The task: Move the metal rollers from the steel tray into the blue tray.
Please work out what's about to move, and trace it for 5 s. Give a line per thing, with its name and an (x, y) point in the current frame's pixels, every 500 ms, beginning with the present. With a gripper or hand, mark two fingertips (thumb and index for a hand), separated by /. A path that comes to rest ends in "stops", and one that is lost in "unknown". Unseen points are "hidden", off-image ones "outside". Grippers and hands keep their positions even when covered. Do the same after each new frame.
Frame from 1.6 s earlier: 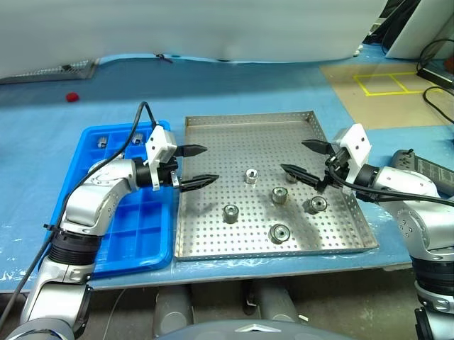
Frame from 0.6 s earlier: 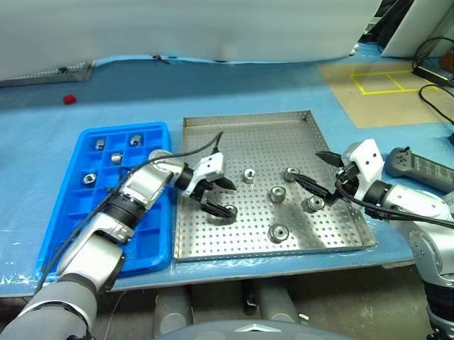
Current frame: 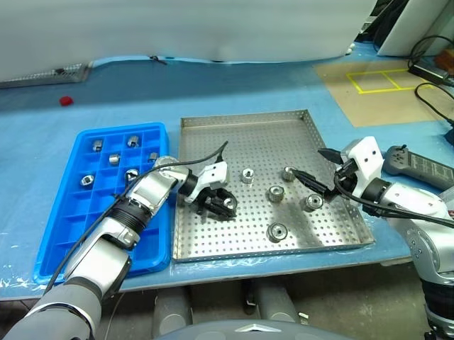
metal roller: (229, 205) (140, 165) (69, 142) (71, 185) (91, 203) (80, 216) (70, 229) (65, 237) (62, 242) (65, 239) (79, 225)
metal roller: (248, 176) (258, 178) (268, 180) (274, 181) (271, 181) (259, 179) (248, 177) (241, 173) (234, 164) (201, 150) (157, 163)
metal roller: (276, 193) (286, 198) (296, 202) (301, 204) (299, 203) (287, 199) (276, 195) (271, 193) (268, 192) (271, 194) (283, 198)
metal roller: (289, 174) (300, 179) (309, 183) hidden hidden hidden (285, 173) (284, 173) (280, 172) (284, 174) (296, 179)
metal roller: (313, 203) (323, 209) (331, 215) hidden hidden hidden (309, 200) (307, 200) (304, 198) (308, 201) (319, 209)
metal roller: (277, 232) (285, 237) (293, 241) (298, 242) (296, 241) (287, 237) (278, 233) (274, 231) (271, 231) (274, 232) (283, 237)
left gripper: (236, 200)/(235, 215) (144, 160)/(152, 167) (69, 137)/(85, 139) (63, 179)/(87, 181) (85, 185)/(109, 190) (147, 170)/(164, 181) (209, 155)/(220, 172) (236, 157)/(242, 174) (236, 157)/(241, 169) (204, 145)/(212, 155) (158, 156)/(169, 166)
right gripper: (317, 150)/(292, 169) (273, 140)/(253, 162) (234, 132)/(221, 157) (225, 135)/(214, 160) (236, 136)/(223, 160) (273, 147)/(253, 168) (310, 159)/(284, 176) (328, 162)/(299, 177) (327, 158)/(297, 173) (303, 150)/(277, 167) (277, 145)/(257, 165)

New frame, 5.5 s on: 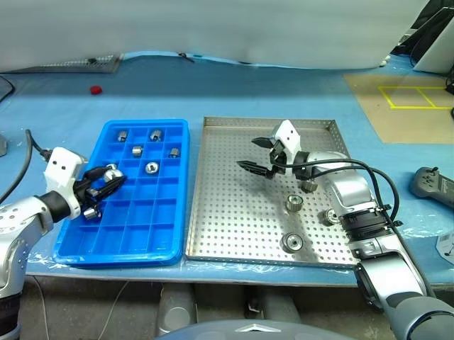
metal roller: (92, 212) (89, 216) (63, 242) (55, 254) (49, 261) hidden hidden hidden hidden (81, 224) (69, 235)
metal roller: (113, 177) (122, 195) (95, 215) (87, 224) (85, 225) (106, 207) (129, 191) (128, 192) (128, 192) (111, 202) (96, 212)
metal roller: (294, 203) (292, 202) (269, 194) (261, 193) (232, 169) (151, 159) (84, 203) (98, 222) (111, 242) (107, 248) hidden
metal roller: (309, 185) (306, 183) (282, 173) (274, 171) (272, 170) (291, 177) hidden hidden (311, 186) (294, 178) (283, 173)
metal roller: (331, 217) (331, 214) (306, 200) (299, 195) (297, 195) (311, 203) hidden hidden (330, 219) (319, 207) (309, 200)
metal roller: (292, 242) (290, 241) (272, 232) (267, 229) (266, 229) (280, 237) (297, 244) (296, 244) (295, 244) (281, 235) (273, 231)
left gripper: (112, 167)/(127, 177) (177, 122)/(192, 137) (264, 161)/(267, 182) (275, 186)/(277, 207) (251, 167)/(252, 177) (167, 151)/(175, 159) (108, 191)/(116, 202) (121, 186)/(130, 202) (133, 181)/(143, 202) (218, 140)/(228, 159) (244, 136)/(253, 154)
right gripper: (251, 140)/(237, 162) (284, 140)/(264, 160) (334, 149)/(306, 167) (338, 152)/(307, 169) (315, 142)/(287, 160) (257, 131)/(240, 153) (226, 137)/(214, 161) (234, 135)/(221, 159) (242, 133)/(227, 157) (283, 143)/(262, 162) (295, 157)/(275, 169)

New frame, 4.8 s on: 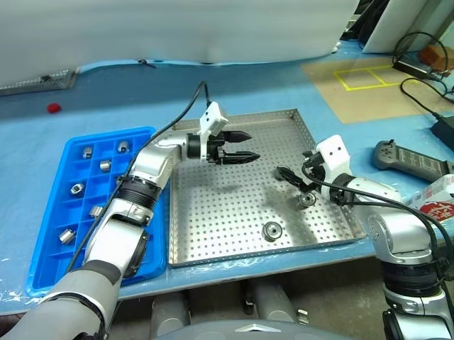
metal roller: (67, 236) (70, 234) hidden (106, 204) (112, 199) hidden hidden hidden (100, 206) stops
metal roller: (96, 212) hidden hidden (135, 187) (141, 183) hidden hidden (101, 208) (124, 192) (133, 186) (130, 187)
metal roller: hidden hidden hidden (121, 232) (126, 228) (106, 249) hidden (92, 259) (111, 240) (118, 234) (116, 235)
metal roller: (282, 173) (285, 173) (238, 140) (176, 163) (158, 180) (136, 194) (128, 200) (125, 198) (148, 187) (156, 183) (154, 184)
metal roller: (307, 200) (311, 201) (310, 201) hidden (350, 228) (325, 213) (309, 199) (272, 164) (186, 166) (173, 182) (175, 187)
metal roller: (272, 231) (275, 232) (275, 232) hidden hidden (277, 237) (273, 232) (273, 233) hidden hidden (295, 244)
left gripper: (252, 137)/(260, 156) (232, 134)/(241, 152) (171, 128)/(188, 143) (84, 138)/(113, 148) (102, 127)/(128, 139) (178, 138)/(193, 155) (215, 150)/(224, 169) (173, 119)/(188, 136) (102, 121)/(127, 132) (90, 115)/(117, 127) (138, 125)/(158, 141)
right gripper: (302, 153)/(277, 167) (285, 162)/(272, 171) (230, 131)/(222, 143) (165, 154)/(162, 173) (159, 160)/(152, 189) (248, 166)/(234, 190) (302, 194)/(289, 200) (258, 156)/(250, 166) (171, 159)/(169, 173) (159, 161)/(155, 180) (199, 164)/(195, 182)

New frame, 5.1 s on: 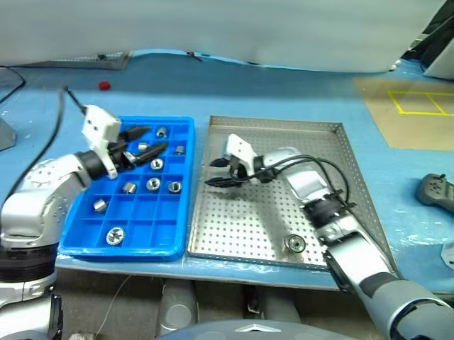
metal roller: (100, 206) (88, 217) (77, 229) (72, 234) (72, 233) (79, 226) (87, 217) (93, 212) (90, 214) (91, 214) (100, 206)
metal roller: (129, 188) hidden hidden hidden (94, 198) hidden (203, 136) (205, 136) hidden (199, 136) hidden
metal roller: (115, 236) hidden hidden hidden hidden hidden (108, 243) (109, 242) (107, 244) (107, 244) (115, 236)
metal roller: (153, 184) (149, 191) (149, 197) (150, 200) hidden hidden (145, 188) (146, 188) (143, 189) (144, 189) (153, 185)
metal roller: (175, 187) hidden hidden hidden hidden (152, 199) hidden (167, 192) (165, 193) (165, 193) (173, 189)
metal roller: (295, 244) (286, 239) (278, 234) (275, 232) (255, 197) (218, 182) (179, 192) (162, 210) (163, 209) (163, 209) (171, 205)
left gripper: (150, 127)/(167, 144) (191, 142)/(204, 160) (217, 152)/(228, 172) (232, 151)/(244, 170) (235, 125)/(251, 143) (207, 105)/(225, 123) (172, 96)/(193, 114) (154, 100)/(177, 115) (152, 101)/(174, 116) (140, 101)/(163, 115) (116, 109)/(144, 120)
right gripper: (209, 164)/(204, 182) (248, 181)/(241, 199) (272, 201)/(263, 219) (272, 220)/(264, 235) (251, 186)/(246, 194) (214, 171)/(210, 178) (173, 182)/(170, 191) (157, 186)/(152, 207) (197, 139)/(189, 155) (217, 127)/(211, 137) (223, 125)/(214, 133)
human hand: outside outside (25, 225)/(52, 212) (84, 205)/(99, 196) (125, 174)/(136, 169) (177, 138)/(190, 132) outside outside outside outside outside

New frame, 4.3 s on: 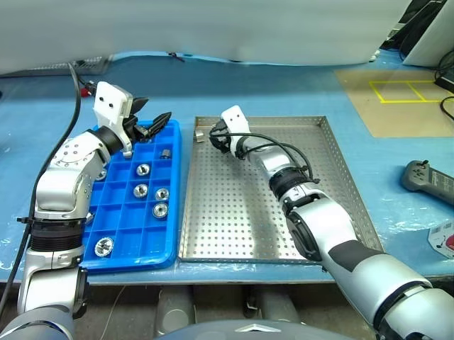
metal roller: (87, 217) (97, 210) (106, 202) (116, 194) (122, 191) (125, 189) (125, 189) (126, 188) (126, 188) (123, 190) (121, 191)
metal roller: (199, 136) hidden hidden hidden (238, 133) (238, 133) hidden hidden (238, 135) (236, 135) hidden
metal roller: (104, 246) (112, 239) (120, 232) (128, 225) (133, 221) (135, 219) (135, 218) (136, 218) (136, 217) (134, 219) (132, 220)
metal roller: (140, 191) (149, 186) (158, 182) (167, 178) (173, 176) (175, 175) (175, 174) (176, 174) (177, 174) (174, 175) (172, 176)
metal roller: (162, 194) (170, 191) (178, 187) (187, 184) (192, 183) (194, 183) (194, 182) (195, 182) (195, 182) (193, 183) (191, 183)
metal roller: (160, 210) (168, 207) (176, 203) (183, 199) (189, 198) (191, 197) (191, 196) (191, 196) (192, 196) (189, 197) (187, 197)
left gripper: (149, 98)/(171, 113) (125, 106)/(152, 118) (102, 113)/(132, 124) (79, 122)/(113, 130) (80, 122)/(115, 130) (80, 122)/(115, 130) (80, 124)/(114, 132) (79, 123)/(114, 132) (82, 120)/(116, 129) (89, 121)/(122, 130) (93, 122)/(125, 131)
right gripper: (215, 127)/(210, 138) (221, 126)/(213, 134) (227, 124)/(216, 131) (233, 120)/(221, 125) (245, 124)/(234, 127) (248, 126)/(238, 129) (246, 127)/(236, 132) (246, 127)/(235, 132) (246, 127)/(236, 131) (242, 128)/(232, 134) (239, 132)/(229, 138)

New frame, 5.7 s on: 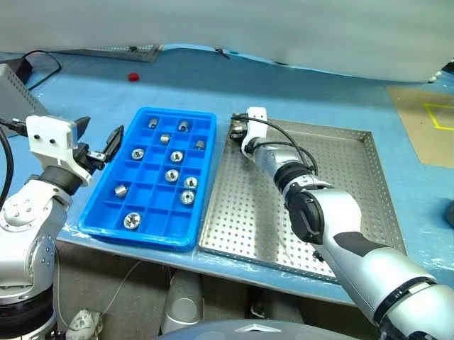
metal roller: (121, 191) (110, 198) (112, 195) (111, 196) (110, 197) (135, 182) (153, 175) (150, 176) (137, 181) (123, 188) (123, 188)
metal roller: (238, 130) (210, 89) (172, 121) (162, 134) (167, 135) (164, 142) (160, 152) (167, 158) (171, 153) (156, 160) (153, 155)
metal roller: (132, 220) (123, 227) (124, 225) (123, 226) (123, 227) (145, 212) (159, 204) (157, 206) (146, 212) (134, 218) (134, 218)
metal roller: (172, 176) (162, 179) (163, 177) (162, 178) (162, 178) (185, 171) hidden hidden (187, 171) (174, 174) (174, 174)
metal roller: (190, 183) (182, 185) (183, 183) (182, 184) (182, 185) (204, 180) (219, 178) (216, 179) (205, 181) (193, 182) (193, 182)
metal roller: (187, 197) (178, 200) (179, 198) (179, 199) (178, 200) (199, 193) (214, 192) (211, 193) (200, 194) (189, 196) (189, 196)
left gripper: (90, 117)/(123, 125) (16, 86)/(55, 84) (0, 86)/(39, 84) (0, 93)/(32, 92) outside outside outside outside (0, 109)/(14, 104) (0, 106)/(28, 102) (0, 108)/(28, 104)
right gripper: (243, 125)/(232, 133) (217, 86)/(204, 93) (178, 118)/(167, 127) (169, 130)/(159, 140) (172, 130)/(162, 140) (170, 137)/(160, 147) (166, 148)/(158, 158) (172, 154)/(164, 164) (176, 150)/(168, 160) (162, 156)/(154, 166) (160, 151)/(150, 161)

